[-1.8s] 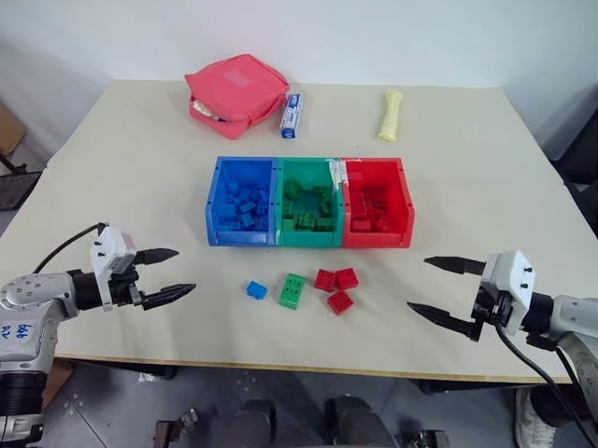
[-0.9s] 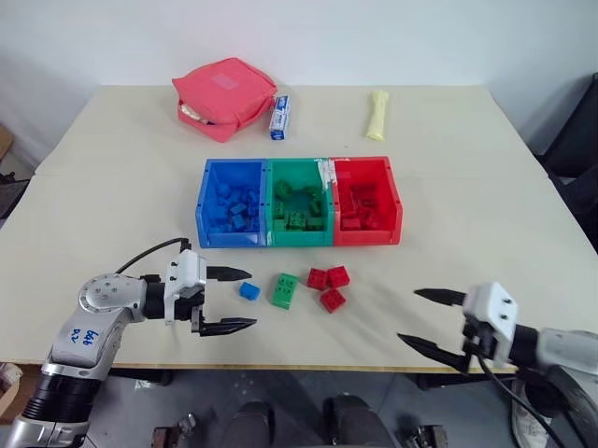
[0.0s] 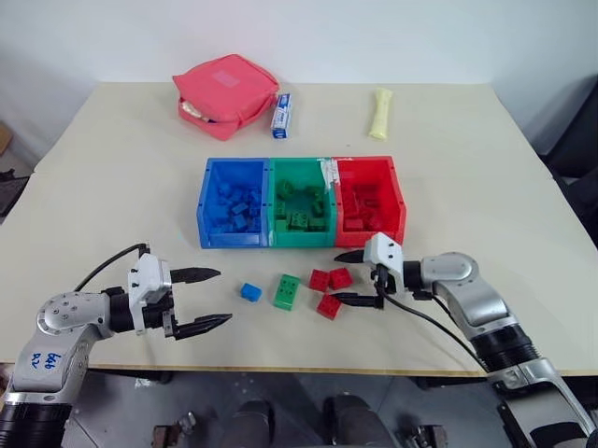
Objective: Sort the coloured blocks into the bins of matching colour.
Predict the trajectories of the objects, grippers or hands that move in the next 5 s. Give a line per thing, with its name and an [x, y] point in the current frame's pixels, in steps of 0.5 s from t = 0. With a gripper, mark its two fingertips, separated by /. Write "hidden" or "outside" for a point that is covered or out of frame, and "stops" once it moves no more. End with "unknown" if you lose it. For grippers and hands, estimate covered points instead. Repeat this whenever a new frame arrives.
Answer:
red block: [340, 278] [373, 225] [376, 192] [372, 187] [370, 189] [377, 191] [374, 191] hidden [384, 191] [376, 190] [373, 190]
red block: [329, 306] [326, 306] [327, 306] [331, 305] [329, 304] [328, 301] [325, 303] [356, 234] [386, 200] [384, 208] [381, 208]
left gripper: [221, 273]/[233, 315] [234, 245]/[249, 286] [244, 228]/[262, 265] [248, 240]/[260, 281] [248, 263]/[251, 309] [232, 277]/[235, 325] [232, 275]/[235, 323] [236, 246]/[249, 288] [235, 224]/[255, 262] [234, 230]/[249, 271] [230, 248]/[242, 292]
right gripper: [334, 259]/[329, 295] [375, 214]/[360, 239] [381, 181]/[363, 201] [423, 218]/[407, 249] [409, 267]/[403, 311] [333, 292]/[325, 336] [328, 293]/[320, 321] [361, 227]/[346, 245] [399, 180]/[378, 206] [414, 215]/[399, 253] [384, 256]/[378, 296]

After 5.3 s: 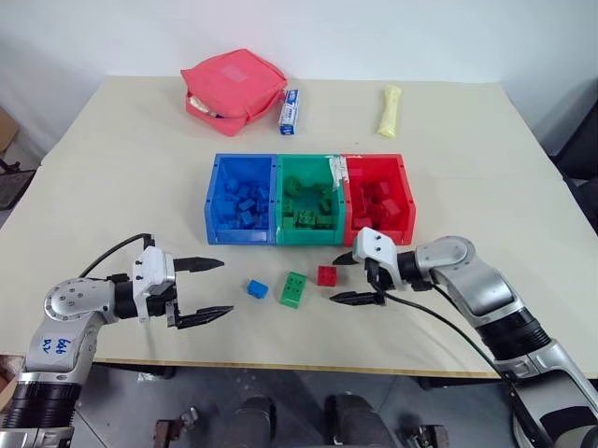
red block: [326, 275] [312, 280] [311, 280] [316, 273] [327, 255] [356, 212] [361, 197] [366, 189] [370, 189] [372, 190] [377, 190]
long green block: [292, 289] [288, 289] [287, 289] [288, 289] [287, 289] [285, 289] [286, 289] [288, 289] [291, 288] [296, 280] [320, 238]
left gripper: [224, 263]/[235, 307] [225, 257]/[236, 301] [228, 256]/[239, 299] [231, 253]/[243, 295] [235, 243]/[248, 285] [224, 235]/[238, 276] [205, 241]/[218, 282] [221, 248]/[234, 286] [277, 260]/[297, 290] [291, 266]/[304, 295] [303, 240]/[313, 257]
right gripper: [332, 262]/[329, 299] [330, 269]/[328, 286] [332, 267]/[327, 289] [325, 265]/[318, 287] [336, 250]/[329, 268] [374, 225]/[363, 252] [393, 234]/[383, 274] [399, 248]/[392, 297] [388, 256]/[380, 306] [384, 265]/[375, 315] [399, 270]/[384, 317]

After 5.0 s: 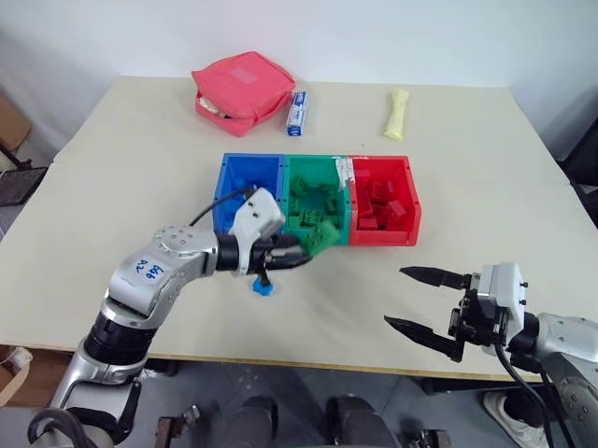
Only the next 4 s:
red block: [395, 211] [392, 210] [385, 208] [389, 209] [387, 209] [383, 208] [387, 209] [387, 209] [392, 210]
red block: [377, 190] [374, 189] [366, 189] [371, 189] [368, 189] [364, 189] [368, 189] [368, 189] [373, 190]
long green block: [320, 238] [324, 173] [302, 199] [304, 203] [302, 204] [300, 204] [303, 203] stops
small blue block: [263, 287] [260, 287] [255, 288] [258, 288] [255, 288] [253, 271] [253, 201] stops
left gripper: [303, 240]/[313, 257] [306, 172]/[322, 192] [255, 185]/[280, 220] [171, 233]/[190, 268] [239, 269]/[241, 309] [254, 261]/[255, 286] [241, 195]/[254, 207] [212, 183]/[232, 199] [155, 241]/[170, 267]
right gripper: [399, 270]/[384, 317] [472, 217]/[431, 250] [446, 214]/[411, 251] [374, 235]/[359, 285] [381, 262]/[370, 310] [394, 267]/[377, 314] [395, 232]/[369, 275] [396, 218]/[369, 259] [396, 247]/[380, 293]

